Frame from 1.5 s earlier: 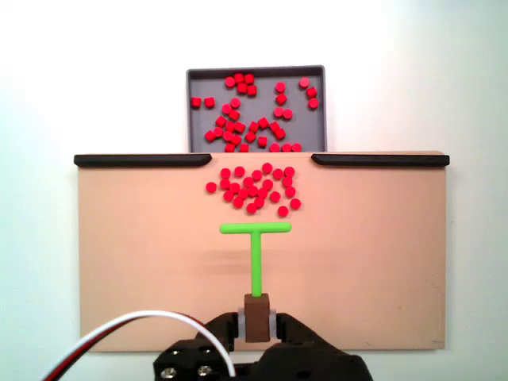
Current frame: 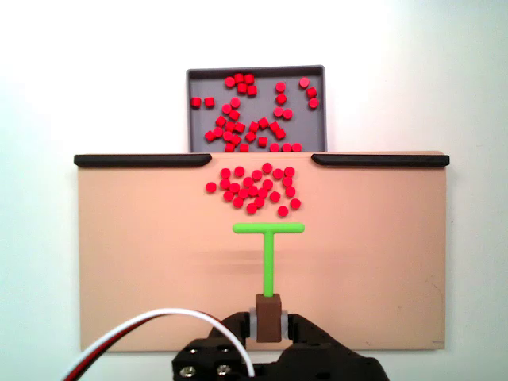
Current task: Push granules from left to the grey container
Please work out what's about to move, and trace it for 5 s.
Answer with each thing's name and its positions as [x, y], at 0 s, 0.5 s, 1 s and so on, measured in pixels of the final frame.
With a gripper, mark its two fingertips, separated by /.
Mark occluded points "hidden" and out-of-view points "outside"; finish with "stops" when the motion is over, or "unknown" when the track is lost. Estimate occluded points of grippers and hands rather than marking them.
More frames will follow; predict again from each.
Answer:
green T-shaped pusher with brown handle: [268, 279] [261, 279] [254, 279] [279, 277] [241, 289] [192, 279] [188, 256] [159, 252] [145, 242] [146, 225] [147, 211]
robot gripper: [252, 321]/[287, 321] [243, 320]/[278, 323] [234, 320]/[269, 324] [240, 313]/[269, 330] [198, 309]/[217, 333] [149, 286]/[160, 312] [142, 254]/[148, 280] [112, 248]/[117, 274] [98, 237]/[102, 263] [100, 219]/[104, 244] [102, 204]/[105, 229]

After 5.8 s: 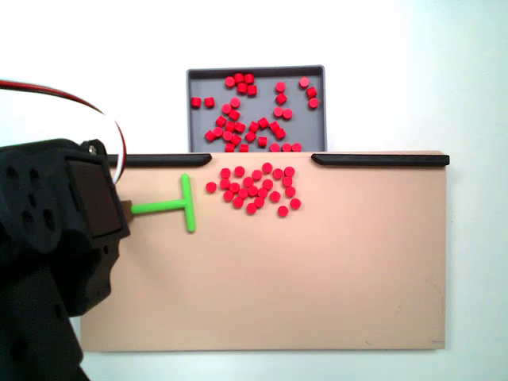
green T-shaped pusher with brown handle: [152, 208] [155, 207] [159, 206] [163, 205] [168, 203] [171, 202] [174, 200] [180, 197] [184, 194] [188, 191] [190, 189]
robot gripper: [106, 201]/[110, 226] [111, 200]/[114, 225] [116, 199]/[119, 224] [121, 197]/[124, 223] [127, 196]/[130, 221] [130, 195]/[133, 220] [134, 194]/[137, 218] [141, 191]/[145, 216] [146, 189]/[150, 214] [151, 187]/[156, 211] [152, 187]/[158, 210]

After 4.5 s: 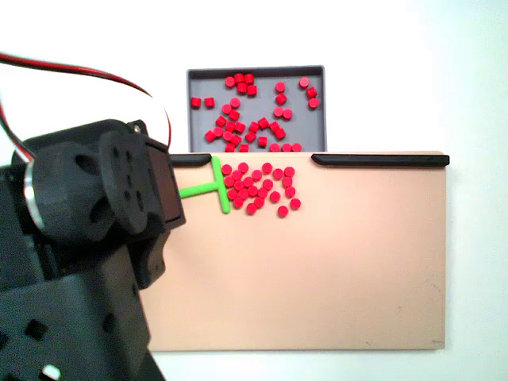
green T-shaped pusher with brown handle: [188, 191] [190, 189] [191, 187] [198, 184] [205, 180] [209, 177] [210, 175] [214, 172] [219, 167] [223, 167] [190, 174]
cluster of red granules: [259, 187] [259, 187] [260, 187] [262, 186] [265, 185] [268, 184] [268, 183] stops
robot gripper: [151, 187]/[156, 211] [152, 187]/[158, 210] [154, 186]/[160, 210] [161, 183]/[168, 206] [170, 180]/[178, 202] [175, 179]/[183, 200] [177, 178]/[185, 199] [181, 176]/[190, 197] [187, 173]/[198, 193] [191, 172]/[202, 193] [147, 182]/[158, 205]

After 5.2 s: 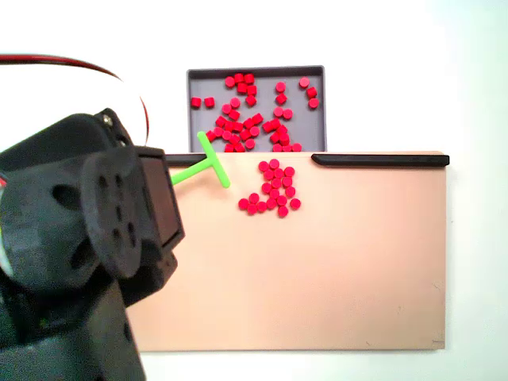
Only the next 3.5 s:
green T-shaped pusher with brown handle: [179, 177] [182, 261] [130, 342] [231, 314] [267, 313] [271, 320] [274, 311] [280, 294]
robot gripper: [133, 185]/[144, 209] [135, 270]/[149, 294] [98, 374]/[131, 376] [211, 353]/[246, 354] [247, 355]/[283, 358] [251, 363]/[288, 366] [255, 354]/[292, 356] [260, 335]/[296, 339]

